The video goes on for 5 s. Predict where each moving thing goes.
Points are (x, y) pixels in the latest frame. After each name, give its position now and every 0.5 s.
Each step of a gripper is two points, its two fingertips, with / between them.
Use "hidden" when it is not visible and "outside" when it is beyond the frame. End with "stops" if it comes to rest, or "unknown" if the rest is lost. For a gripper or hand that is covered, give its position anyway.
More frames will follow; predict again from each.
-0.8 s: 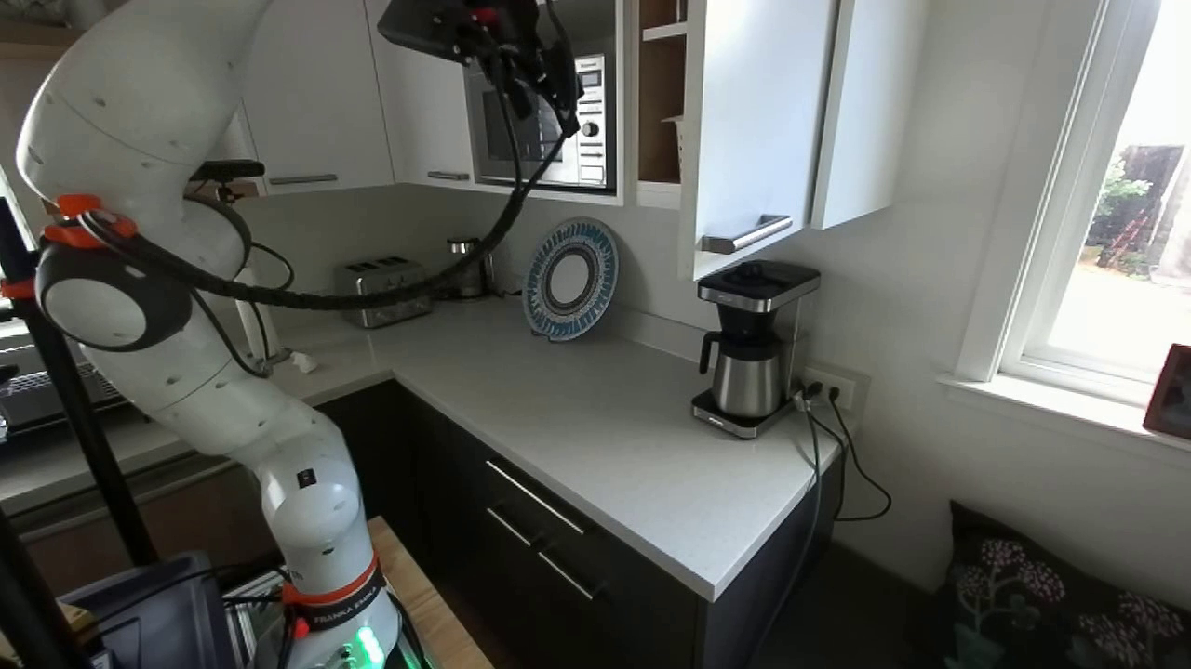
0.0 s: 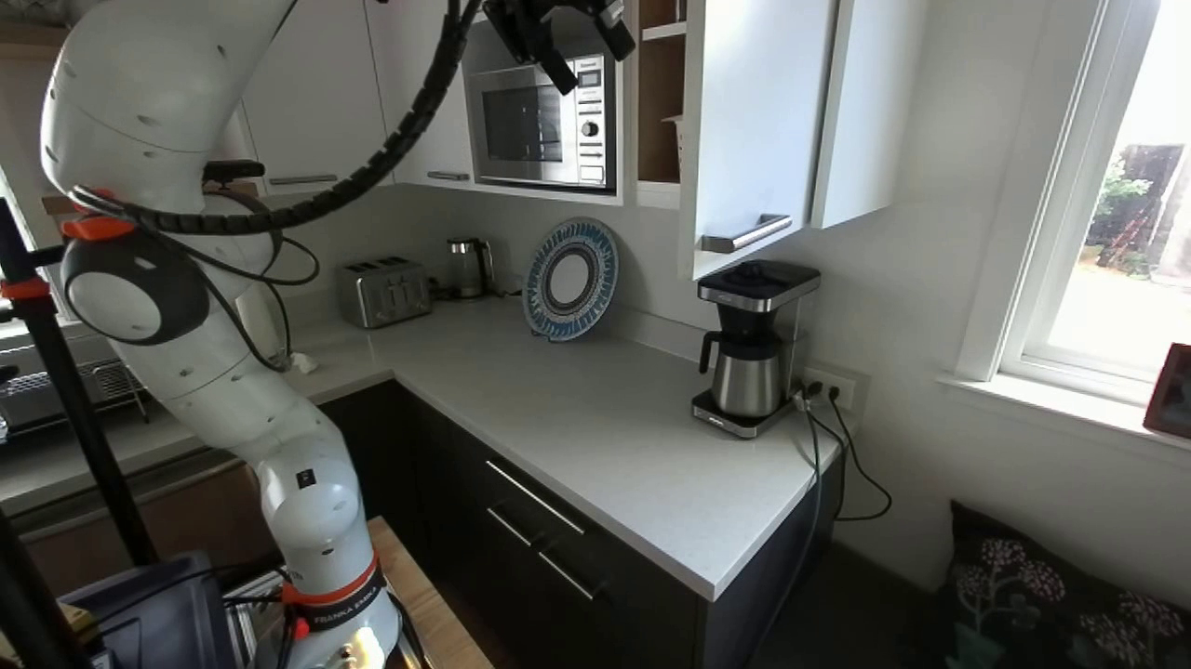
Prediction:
white cabinet door with metal handle: (759, 117) (759, 117) (759, 117) (759, 117) (759, 117) (753, 117) (733, 117) (709, 116) (697, 114) stops
gripper: (630, 58)/(577, 92) (637, 67)/(582, 93) (667, 73)/(607, 98) (691, 78)/(625, 96) (711, 76)/(643, 89) (717, 88)/(649, 92) (682, 87)/(622, 77) (624, 94)/(573, 72) (595, 95)/(548, 72) (583, 93)/(538, 67) (585, 93)/(543, 65)

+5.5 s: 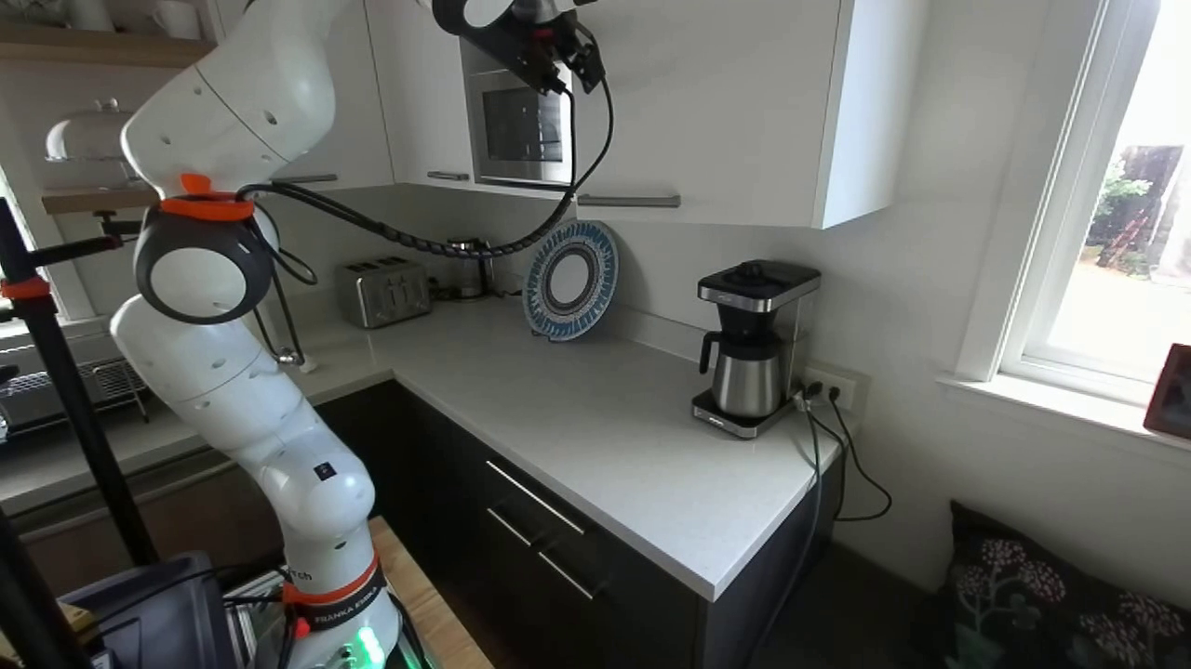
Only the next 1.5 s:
white cabinet door with metal handle: (703, 110) (712, 108) (722, 107) (728, 106)

